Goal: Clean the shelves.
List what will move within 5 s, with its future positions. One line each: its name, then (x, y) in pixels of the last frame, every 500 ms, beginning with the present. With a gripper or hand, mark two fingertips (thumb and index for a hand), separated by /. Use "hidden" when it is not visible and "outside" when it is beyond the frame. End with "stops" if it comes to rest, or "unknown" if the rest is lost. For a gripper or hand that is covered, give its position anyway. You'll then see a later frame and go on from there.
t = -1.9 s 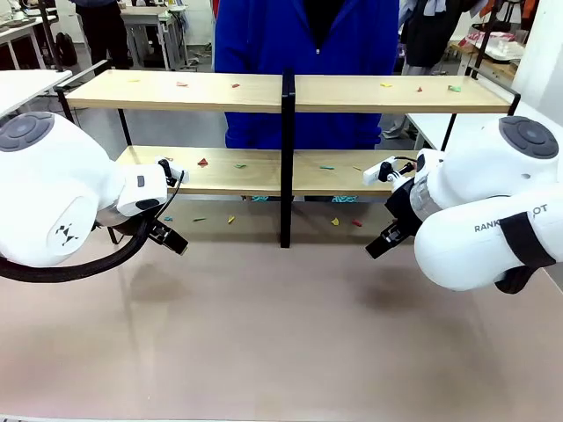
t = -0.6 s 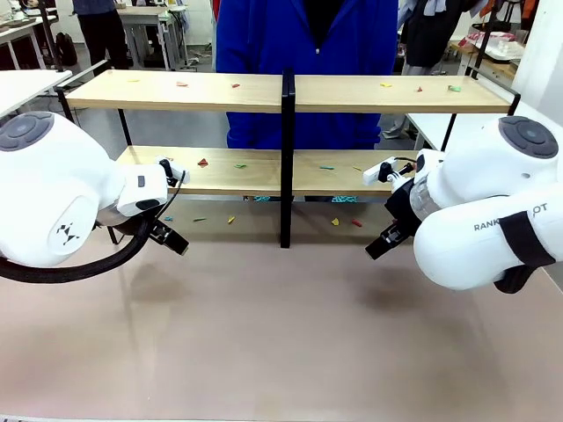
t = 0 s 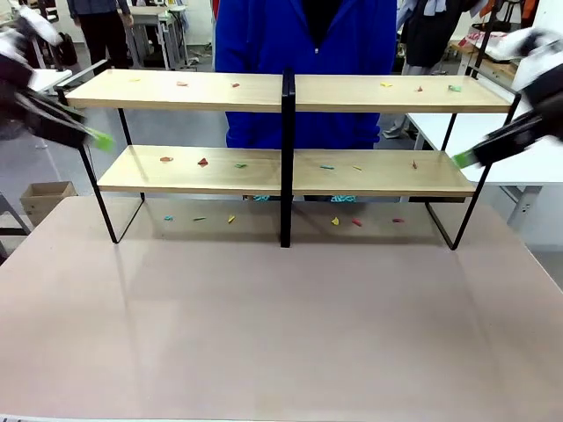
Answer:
turquoise microfiber duster: (261, 197) (266, 170) (271, 142) (273, 62) (270, 9) (262, 1) (251, 2) (232, 3) (227, 6) stops
hand on the left: (254, 195)/(245, 199) (266, 165)/(260, 174) (278, 134)/(275, 149) (282, 52)/(275, 62) (285, 2)/(274, 9) outside (256, 2)/(243, 2) (257, 3)/(245, 5) (258, 3)/(246, 8) stops
robot's left gripper: (116, 153)/(92, 130) outside outside outside outside outside outside outside (72, 31)/(66, 70) (69, 20)/(66, 68) outside/(149, 26)
robot's right gripper: (480, 150)/(450, 167) (561, 98)/(529, 115) outside/(537, 108) outside/(548, 86) outside/(553, 78) stops

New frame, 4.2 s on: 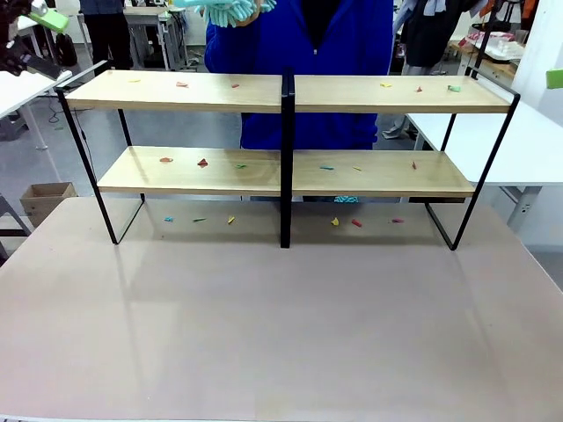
turquoise microfiber duster: (225, 7) (226, 8) (227, 8) (230, 10) (231, 10) (232, 9) (227, 5) (97, 3) hidden hidden hidden
turquoise microfiber duster: (346, 197) (346, 197) (346, 197) (346, 197) (346, 197) (347, 197) (357, 197) (369, 198) (366, 199) (354, 199) (352, 199)
hand on the left: (259, 4)/(246, 9) (260, 4)/(247, 10) (261, 4)/(248, 10) (263, 4)/(249, 12) (264, 4)/(250, 12) (265, 4)/(252, 12) (274, 7)/(257, 18) (304, 149)/(295, 162) (262, 198)/(253, 200) outside (263, 198)/(256, 200)
robot's left gripper: (66, 30)/(61, 75) outside/(92, 47) outside/(185, 31) outside/(216, 40) (226, 3)/(225, 11) (224, 2)/(222, 15) (218, 1)/(216, 9) outside outside outside outside

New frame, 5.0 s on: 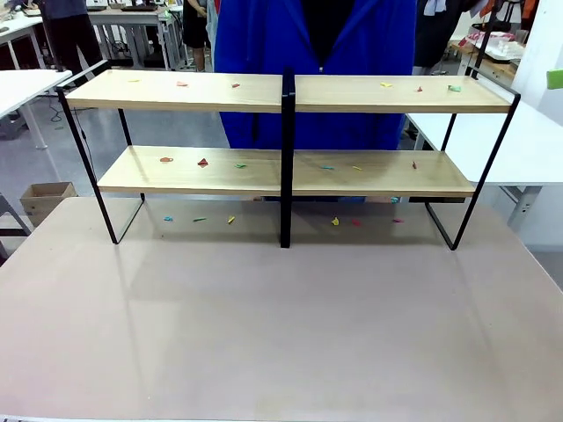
turquoise microfiber duster: hidden hidden hidden (48, 202) (108, 186) (133, 183) (72, 174) (88, 172) (154, 174) (195, 171) (134, 169)
turquoise microfiber duster: (352, 199) (338, 196) (324, 193) (310, 190) (311, 175) (308, 173) (313, 183) (335, 187) (362, 187) (392, 187) (407, 183)
crimson paper scrap: (398, 221) (398, 221) (398, 221) (398, 221) (398, 221) (398, 221) (398, 221) (400, 220) (403, 220) (418, 219) (440, 216)
hand on the left: (263, 198)/(256, 200) (270, 181)/(262, 185) (277, 164)/(269, 170) (283, 148)/(275, 156) (291, 135)/(285, 142) (306, 135)/(298, 140) (317, 144)/(308, 148) (334, 147)/(326, 151) (355, 148)/(346, 152) (376, 148)/(369, 152) (386, 144)/(378, 150)
robot's left gripper: outside outside outside outside (75, 190)/(74, 192) (90, 200)/(88, 202) outside outside (126, 185)/(122, 187) (162, 197)/(158, 198) (115, 201)/(110, 202)

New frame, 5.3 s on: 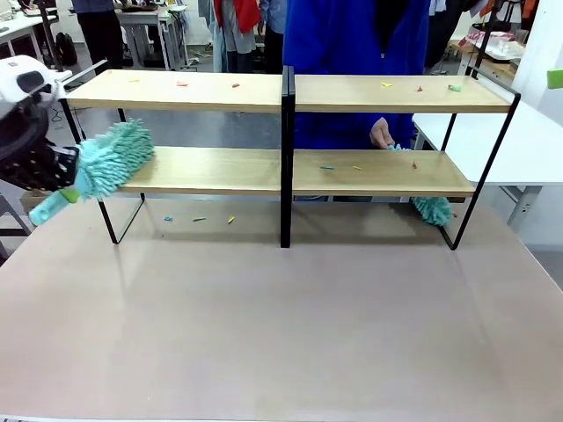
turquoise microfiber duster: (97, 168) (101, 166) (106, 164) (88, 172) (51, 138) hidden hidden hidden hidden (104, 98) (45, 33)
turquoise microfiber duster: (415, 181) (380, 184) (344, 188) (333, 192) (337, 197) (339, 197) (320, 194) (295, 172) (338, 90) (286, 17) (272, 47)
hand on the left: (392, 142)/(384, 149) (348, 145)/(340, 152) (303, 147)/(295, 155) (277, 169)/(269, 175) (263, 197)/(256, 200) (259, 197)/(252, 200) (263, 181)/(255, 186) (275, 134)/(266, 144) (294, 74)/(286, 82) outside outside
hand on the right: outside outside (375, 197)/(380, 200) (368, 197)/(375, 201) (361, 198)/(369, 201) (365, 198)/(372, 201) (367, 198)/(374, 201) outside outside (367, 197)/(372, 200) outside
robot's left gripper: (78, 203)/(72, 203) (65, 189)/(58, 190) (74, 184)/(67, 185) (69, 208)/(64, 208) outside outside outside outside outside outside outside

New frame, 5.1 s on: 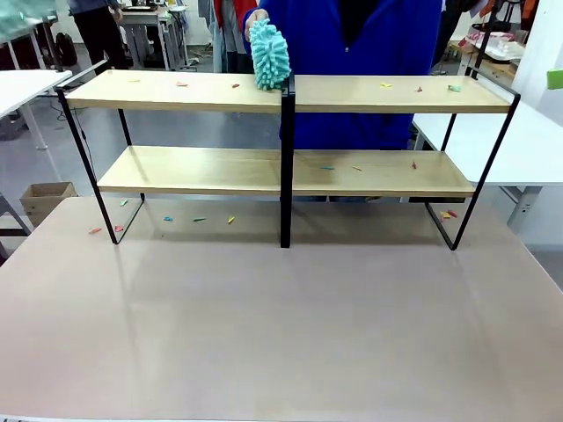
turquoise microfiber duster: (11, 12) hidden hidden hidden (186, 93) (192, 96) (325, 60) (320, 49) (319, 52) (350, 63) (388, 72)
turquoise microfiber duster: (268, 53) (229, 53) (193, 50) (157, 48) (121, 46) (125, 44) hidden hidden hidden hidden hidden
yellow paper scrap: (134, 81) (134, 81) (132, 122) (130, 162) (128, 203) stops
pink paper scrap: (182, 84) (182, 84) (154, 127) (125, 171) (97, 214) stops
red paper scrap: (236, 85) (208, 85) (184, 123) (160, 160) (135, 198) hidden hidden hidden hidden hidden hidden
hand on the left: (266, 19)/(251, 38) (244, 19)/(226, 24) (217, 19)/(202, 23) (190, 19)/(178, 22) (164, 19)/(154, 21) (166, 20)/(157, 22) outside outside (253, 180)/(246, 185) (261, 197)/(254, 200) (260, 197)/(252, 200)
hand on the right: (366, 197)/(371, 200) (362, 197)/(369, 200) (362, 197)/(368, 200) (361, 198)/(367, 200) (361, 198)/(367, 200) (356, 198)/(362, 200) (355, 198)/(362, 200) (354, 198)/(361, 200) (353, 197)/(360, 200) (357, 197)/(364, 200) (362, 198)/(369, 200)
robot's left gripper: outside outside outside outside (146, 131)/(143, 138) (154, 133)/(151, 140) (307, 90)/(300, 96) (331, 67)/(324, 72) (317, 71)/(310, 75) (360, 92)/(353, 96) (385, 97)/(377, 99)

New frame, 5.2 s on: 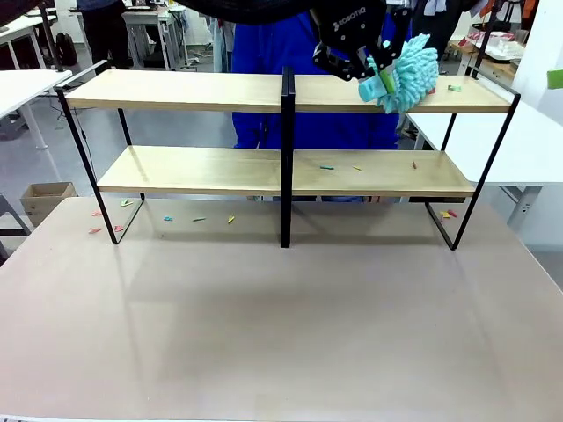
turquoise microfiber duster: (403, 76) (433, 81) (456, 81) (446, 70) (418, 63) (279, 44) hidden hidden hidden hidden (16, 4)
turquoise microfiber duster: hidden (266, 183) (306, 119) (307, 125) (314, 133) (365, 139) (416, 141) (439, 139) (400, 149) (312, 183) hidden
red paper scrap: (432, 91) (467, 95) (494, 115) (446, 211) (427, 250) stops
green paper scrap: (454, 88) (478, 89) hidden (442, 225) stops
blue paper scrap: (327, 167) (327, 167) (327, 167) (327, 167) (327, 167) hidden hidden hidden (457, 227) stops
thin yellow paper scrap: (357, 168) (357, 168) (357, 168) (357, 168) (357, 168) hidden hidden hidden (458, 231) stops
red paper scrap: (414, 165) (414, 165) (414, 165) (414, 165) (414, 165) hidden hidden (454, 211) (452, 226) stops
hand on the left: (259, 197)/(252, 200) (254, 146)/(245, 150) (277, 74)/(267, 80) (307, 74)/(296, 82) outside (375, 111)/(366, 115) (391, 113)/(383, 118) (403, 115)/(395, 119) (365, 122)/(357, 127) (289, 145)/(280, 153) (262, 187)/(254, 191)
hand on the right: (364, 198)/(371, 200) outside outside outside outside outside outside outside outside (377, 198)/(384, 200) (367, 198)/(374, 200)
robot's left gripper: (390, 93)/(382, 96) (417, 96)/(409, 99) (429, 92)/(420, 96) (409, 76)/(401, 81) (376, 71)/(368, 77) (256, 48)/(251, 56) outside/(64, 10) outside outside outside outside

